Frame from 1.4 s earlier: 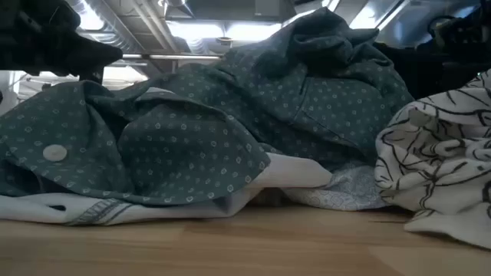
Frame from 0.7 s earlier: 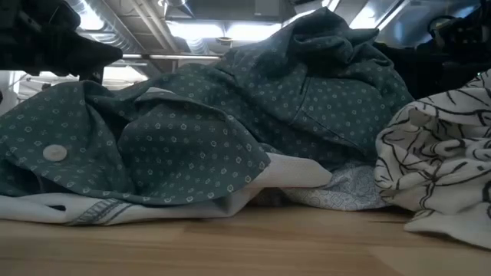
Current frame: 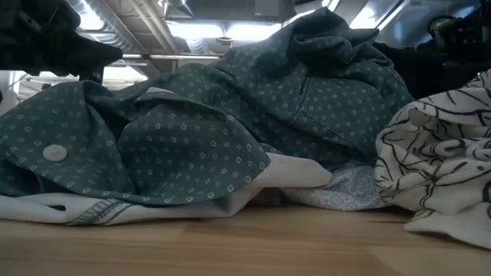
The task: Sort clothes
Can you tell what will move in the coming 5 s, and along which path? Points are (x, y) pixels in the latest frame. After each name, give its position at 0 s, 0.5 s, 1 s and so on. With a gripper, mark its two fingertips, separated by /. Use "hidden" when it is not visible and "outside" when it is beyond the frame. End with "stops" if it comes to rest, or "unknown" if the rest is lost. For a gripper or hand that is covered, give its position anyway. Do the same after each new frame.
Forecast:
robot's left gripper: (121, 56)/(121, 56) (121, 56)/(121, 56) (121, 56)/(121, 56) (122, 31)/(122, 31) outside outside outside outside stops
robot's right gripper: (373, 77)/(372, 76) (373, 77)/(372, 76) (373, 77)/(372, 76) (373, 77)/(372, 76) (374, 59)/(373, 60) outside outside (383, 3)/(378, 4) (389, 58)/(369, 54) (373, 84)/(359, 72) (367, 78)/(366, 78)

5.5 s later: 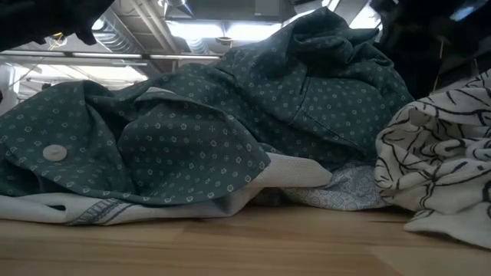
grey garment: hidden (377, 54) (374, 32) (380, 23) (360, 16) (357, 18) hidden hidden hidden hidden hidden
robot's right gripper: (365, 61)/(365, 61) (358, 24)/(358, 24) outside outside outside outside (289, 4)/(289, 4) (302, 54)/(301, 53) (321, 11)/(314, 8) outside (411, 13)/(371, 17)

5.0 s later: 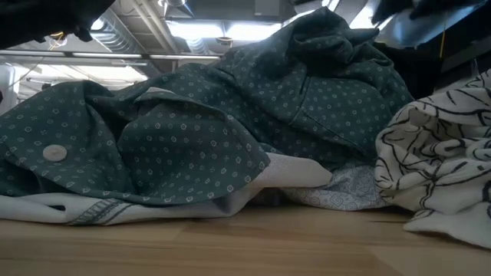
black garment: (408, 75) (406, 77) (401, 79) (389, 75) (368, 56) (343, 33) (323, 23) hidden hidden hidden hidden
robot's right gripper: (411, 13)/(371, 17) (390, 54)/(355, 46) (375, 64)/(346, 56) (345, 91)/(344, 90) (345, 25)/(345, 24) outside outside (304, 24)/(305, 24) (303, 39)/(308, 35) (313, 27)/(312, 20) outside

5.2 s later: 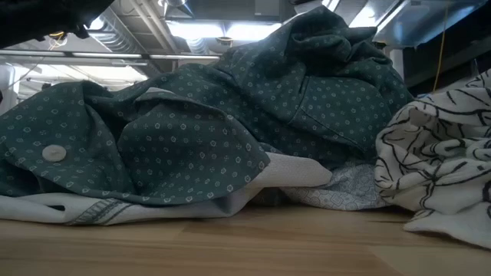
white cloth with black lines: (443, 159) (443, 159) (443, 159) (443, 159) (443, 159) (441, 163) (434, 166) (436, 152) (423, 115) (397, 65) (368, 25)
robot's right gripper: outside (409, 43)/(369, 40) (398, 45)/(363, 39) (417, 47)/(375, 45) outside/(456, 61) outside/(447, 157) outside/(450, 178) (488, 138)/(476, 137) (449, 43)/(440, 43) outside outside

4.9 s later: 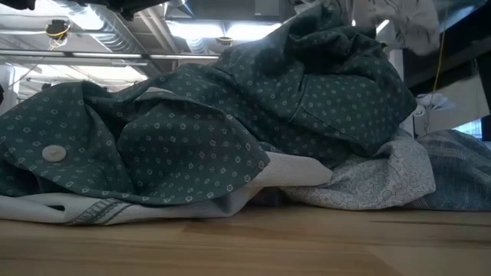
white cloth with black lines: (376, 25) (338, 26) (299, 27) hidden hidden hidden hidden hidden hidden hidden hidden
robot's left gripper: outside outside outside outside (171, 3)/(171, 3) (175, 8)/(175, 8) (173, 26)/(173, 26) (161, 67)/(161, 61) (144, 111)/(145, 105) (141, 138)/(141, 140) (149, 118)/(149, 119)
robot's right gripper: outside outside (302, 24)/(302, 23) (300, 63)/(300, 59) (307, 47)/(304, 39) outside (392, 65)/(355, 55) (387, 66)/(353, 57) (381, 67)/(349, 55) (381, 67)/(349, 55) (373, 61)/(344, 47)

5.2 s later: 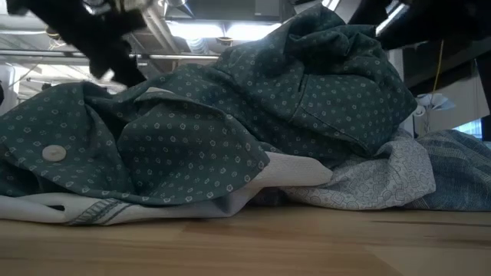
black garment: hidden hidden (151, 52) (153, 50) (156, 47) (176, 44) (241, 23) (291, 14) (305, 18) hidden hidden
robot's left gripper: (156, 91)/(156, 91) (161, 6)/(161, 6) outside outside outside outside outside outside outside outside (169, 26)/(166, 16)
robot's right gripper: (364, 44)/(339, 31) outside outside outside outside outside outside outside outside (284, 49)/(284, 47) (293, 26)/(293, 21)

